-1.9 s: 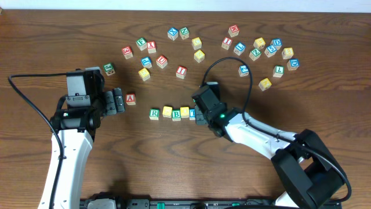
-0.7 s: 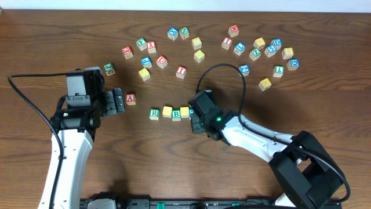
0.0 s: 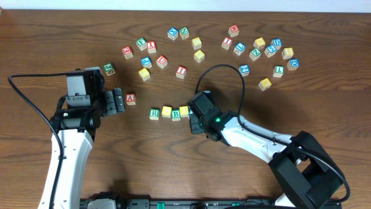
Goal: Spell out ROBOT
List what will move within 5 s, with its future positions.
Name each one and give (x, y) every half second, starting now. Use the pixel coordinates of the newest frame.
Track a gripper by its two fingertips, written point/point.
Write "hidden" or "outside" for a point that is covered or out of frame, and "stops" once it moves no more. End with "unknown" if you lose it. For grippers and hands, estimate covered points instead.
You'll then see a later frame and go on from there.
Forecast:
robot's right gripper: (199, 120)/(199, 120) (201, 119)/(201, 119) (202, 115)/(202, 115) (213, 110)/(213, 110) (209, 122)/(209, 122) (195, 125)/(195, 125) (193, 125)/(193, 125) (195, 124)/(195, 124) (196, 121)/(196, 121) stops

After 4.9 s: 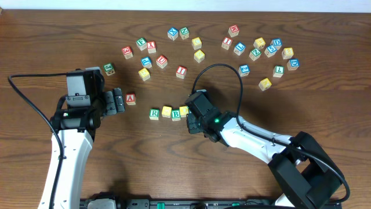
robot's left gripper: (88, 100)/(117, 96) (88, 100)/(117, 96) (88, 100)/(117, 96) (88, 100)/(117, 96) (88, 100)/(117, 96) (88, 100)/(117, 96) (88, 100)/(117, 96) (87, 99)/(117, 95) (88, 94)/(116, 90) (115, 106)/(128, 105) (133, 115)/(141, 115)
robot's right gripper: (195, 119)/(195, 119) (196, 118)/(196, 118) (199, 122)/(199, 122) (204, 122)/(204, 122) (203, 113)/(203, 113) (203, 113)/(203, 113) (220, 110)/(220, 110) (220, 107)/(220, 107) (223, 96)/(223, 96) (224, 91)/(224, 91) (232, 89)/(232, 89)

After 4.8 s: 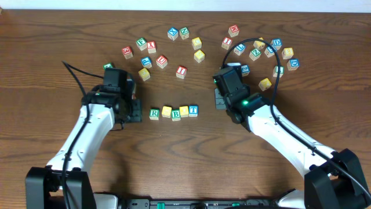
robot's left gripper: (127, 114)/(140, 113) (134, 114)/(140, 114) (133, 110)/(140, 110) (143, 100)/(150, 100) (155, 100)/(161, 101) (159, 102)/(165, 103) (164, 96)/(165, 96) (171, 99)/(172, 99) (168, 101)/(169, 101) (168, 104)/(168, 105) (167, 106)/(168, 107)

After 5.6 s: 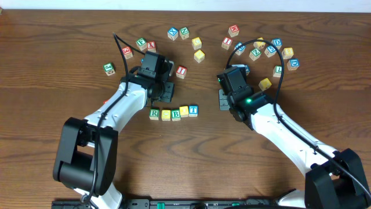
robot's left gripper: (166, 91)/(166, 91) (154, 99)/(155, 99) (143, 106)/(144, 106) (142, 111)/(143, 111) (143, 110)/(144, 110) (143, 114)/(144, 114) (148, 114)/(149, 114) (148, 114)/(149, 114) (148, 113)/(149, 113) (150, 107)/(151, 107) (142, 107)/(143, 107)

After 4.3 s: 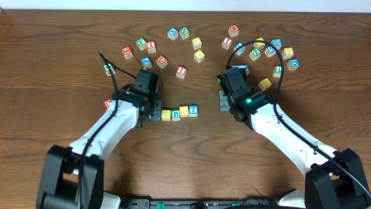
robot's left gripper: (150, 111)/(151, 111) (145, 106)/(146, 106) (142, 113)/(143, 113) (146, 112)/(147, 112) (151, 113)/(152, 113) (153, 113)/(154, 113) (142, 114)/(143, 114) (159, 127)/(160, 127) (170, 127)/(171, 127) (170, 125)/(170, 126) (168, 121)/(169, 121)

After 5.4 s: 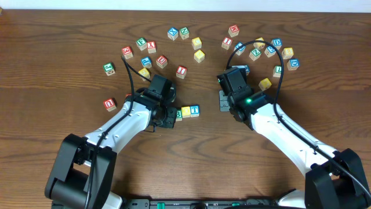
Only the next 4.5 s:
robot's left gripper: (168, 119)/(169, 120) (167, 128)/(168, 128) (178, 127)/(179, 128) (176, 125)/(177, 125) (177, 123)/(178, 123) (177, 123)/(178, 123) (177, 120)/(178, 120) (179, 125)/(180, 125) (182, 127)/(183, 127) (183, 126)/(184, 126)

